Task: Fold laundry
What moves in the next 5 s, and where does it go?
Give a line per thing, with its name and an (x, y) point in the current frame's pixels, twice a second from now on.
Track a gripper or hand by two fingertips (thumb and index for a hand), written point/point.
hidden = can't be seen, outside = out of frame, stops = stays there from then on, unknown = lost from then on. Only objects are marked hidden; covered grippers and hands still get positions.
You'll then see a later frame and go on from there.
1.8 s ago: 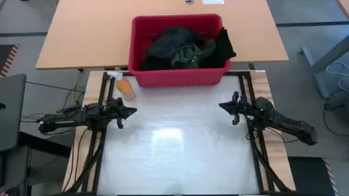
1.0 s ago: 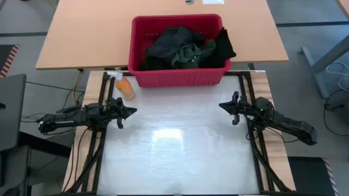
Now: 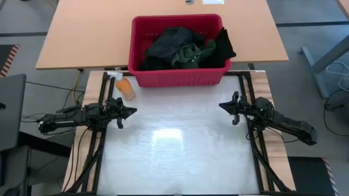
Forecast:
dark navy shorts: (172, 43) (172, 43) (172, 43) (172, 43) (172, 43) (172, 43) (172, 43) (172, 43) (180, 51) (190, 61) (215, 113)
left gripper: (137, 109)/(137, 111) (136, 108)/(136, 109) (135, 103)/(135, 104) (138, 102)/(139, 104) (147, 109)/(147, 111) (157, 117)/(157, 120) (158, 115)/(159, 123) stops
right gripper: (219, 104)/(219, 106) (219, 104)/(219, 106) (223, 97)/(223, 98) (223, 87)/(222, 88) (209, 68)/(208, 70) (190, 42)/(188, 47) (178, 38)/(177, 45) (178, 41)/(177, 44) (196, 31)/(195, 33) (218, 18)/(217, 20) (224, 64)/(224, 66)
human hand: outside outside outside outside outside (195, 183)/(203, 176) (185, 166)/(194, 159) (186, 164)/(193, 155) outside outside outside

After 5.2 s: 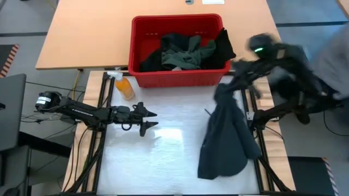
dark navy shorts: (227, 138) (213, 139) (214, 139) (214, 139) (214, 139) (213, 139) (213, 139) (213, 140) (205, 142) (193, 144) (188, 145)
left gripper: (157, 115)/(159, 123) (157, 119)/(158, 127) (155, 122)/(156, 131) (167, 130)/(167, 139) (187, 142)/(185, 150) (182, 140)/(180, 148) (183, 142)/(180, 151) (187, 146)/(185, 152) (176, 147)/(176, 149) (158, 150)/(158, 151) (152, 152)/(151, 154)
right gripper: (225, 88)/(226, 90) (195, 126)/(197, 128) (188, 141)/(191, 147) (194, 144)/(196, 148) (198, 147)/(199, 150) (198, 146)/(200, 149) (198, 146)/(200, 149) (198, 146)/(200, 148) (202, 136)/(203, 139) (202, 134)/(204, 140) (198, 133)/(200, 141)

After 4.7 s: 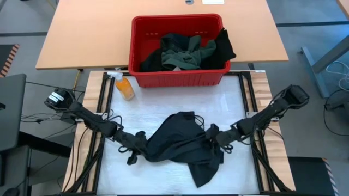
dark navy shorts: (188, 145) (188, 145) (188, 145) (188, 145) (189, 128) (188, 106) (184, 117) (180, 127) stops
left gripper: (152, 152)/(151, 154) (152, 152)/(151, 153) (152, 151)/(152, 152) (155, 149)/(155, 151) (160, 124)/(160, 126) (161, 97)/(161, 99) (159, 115)/(159, 117) (157, 133)/(157, 135) (161, 137)/(160, 139) (166, 138)/(164, 140) (170, 139)/(168, 141)
right gripper: (201, 137)/(203, 144) (196, 130)/(198, 138) (192, 122)/(193, 132) (192, 126)/(193, 129) (201, 104)/(202, 106) (209, 87)/(209, 89) (200, 114)/(200, 116) (190, 141)/(192, 143) (188, 147)/(190, 149) stops

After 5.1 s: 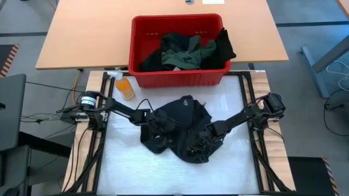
dark navy shorts: (181, 130) (177, 134) (174, 139) (171, 137) (169, 136) (169, 136) (169, 136) (169, 136) (170, 136) (170, 133) (168, 134)
left gripper: (171, 139)/(169, 142) (160, 152)/(158, 154) (156, 161)/(154, 162) (150, 163)/(149, 164) (149, 162)/(146, 166) (154, 156)/(149, 163) (159, 151)/(154, 158) (163, 154)/(161, 157) (163, 154)/(161, 156) (152, 151)/(151, 153) (151, 151)/(150, 153)
right gripper: (189, 148)/(190, 150) (190, 150)/(192, 152) (190, 149)/(191, 151) (187, 151)/(188, 154) (185, 151)/(187, 156) (187, 152)/(189, 158) (190, 157)/(191, 159) (190, 157)/(191, 159) (198, 151)/(199, 153) (204, 146)/(204, 148) (201, 146)/(202, 148)

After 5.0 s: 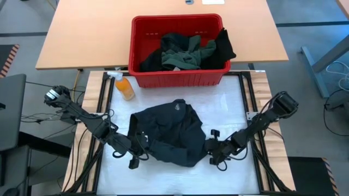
dark navy shorts: (168, 134) (169, 134) (171, 130) (173, 125) (174, 117) (178, 117) (180, 139) (178, 146) (168, 124) (168, 130) (168, 131)
left gripper: (151, 151)/(150, 153) (151, 151)/(150, 153) (142, 135)/(141, 136) (133, 118)/(133, 120) (137, 111)/(137, 113) (131, 120)/(131, 121) (132, 125)/(132, 126) (139, 122)/(138, 124) (149, 111)/(149, 112) (142, 124)/(142, 126) (139, 131)/(137, 133)
right gripper: (201, 146)/(202, 148) (201, 146)/(202, 148) (214, 129)/(214, 131) (227, 112)/(227, 113) (227, 102)/(226, 103) (235, 105)/(234, 107) (240, 112)/(240, 114) (233, 116)/(233, 118) (207, 115)/(207, 117) (204, 135)/(204, 137) (202, 147)/(202, 149)

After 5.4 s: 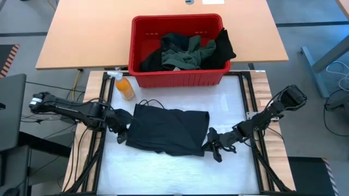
dark navy shorts: (168, 131) (166, 132) (167, 132) (164, 133) (179, 128) (192, 125) stops
left gripper: (134, 130)/(133, 132) (134, 131)/(133, 133) (136, 129)/(134, 132) (135, 127)/(131, 138) (139, 128)/(135, 139) (142, 129)/(139, 138) (146, 127)/(145, 133) (154, 126)/(153, 133) (160, 130)/(159, 140) stops
right gripper: (201, 147)/(202, 150) (203, 144)/(204, 149) (186, 136)/(187, 141) (175, 146)/(176, 149) (194, 140)/(195, 143) (209, 135)/(210, 138) (204, 137)/(206, 142) (183, 143)/(185, 147) (178, 146)/(179, 149) (179, 147)/(180, 151) (179, 149)/(181, 152)

